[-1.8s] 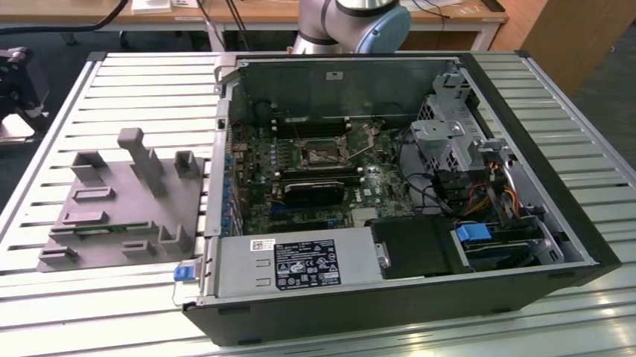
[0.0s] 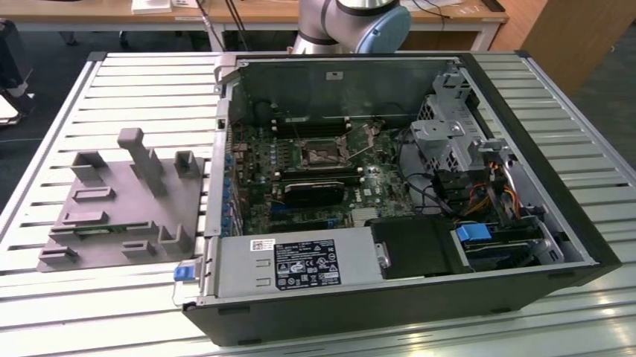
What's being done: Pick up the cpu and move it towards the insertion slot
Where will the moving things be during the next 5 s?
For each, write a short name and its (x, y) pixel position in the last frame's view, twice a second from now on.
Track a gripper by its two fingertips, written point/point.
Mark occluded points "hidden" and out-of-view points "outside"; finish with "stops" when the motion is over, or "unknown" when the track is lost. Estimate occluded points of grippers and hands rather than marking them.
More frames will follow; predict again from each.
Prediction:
silver square CPU: (0, 110) (8, 110) (16, 110) (23, 109) (31, 109) (42, 109) (55, 108) (68, 107) (80, 106) (92, 106) (104, 105)
gripper: (29, 110)/outside (32, 109)/outside (39, 109)/outside (50, 109)/(9, 111) (62, 109)/(21, 111) (73, 108)/(33, 111) (85, 108)/(46, 110) (98, 108)/(58, 110) (109, 107)/(70, 110) (121, 107)/(82, 109) (132, 107)/(93, 109)

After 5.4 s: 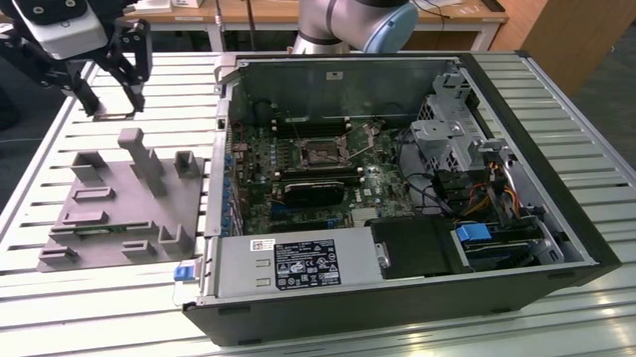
silver square CPU: (113, 105) (126, 105) (138, 104) (150, 104) (167, 104) (183, 103) (200, 103) (216, 102) (233, 102) (251, 101) (269, 100)
gripper: (141, 106)/(103, 109) (153, 106)/(114, 108) (165, 106)/(127, 108) (177, 105)/(140, 108) (190, 105)/(153, 107) (206, 105)/(168, 107) (222, 104)/(185, 106) (240, 104)/(203, 106) (257, 103)/(221, 105) (274, 103)/(239, 105) (292, 102)/(256, 104)

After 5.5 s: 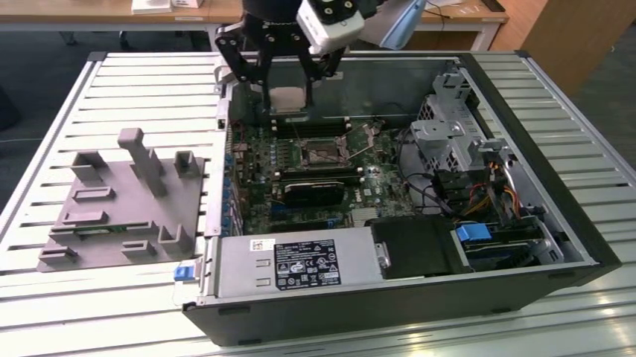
silver square CPU: (287, 99) (302, 99) (317, 98) (332, 98) (347, 97) (346, 93) (345, 89) (344, 85) (342, 79) (341, 72) (340, 70)
gripper: (309, 102)/(274, 104) (326, 101)/(292, 103) (344, 101)/(310, 103) (359, 100)/(325, 103) (365, 100)/(331, 102) (365, 97)/(332, 99) (363, 92)/(331, 94) (361, 87)/(330, 88) (359, 82)/(329, 83) (357, 74)/(327, 76) (356, 73)/(327, 74)

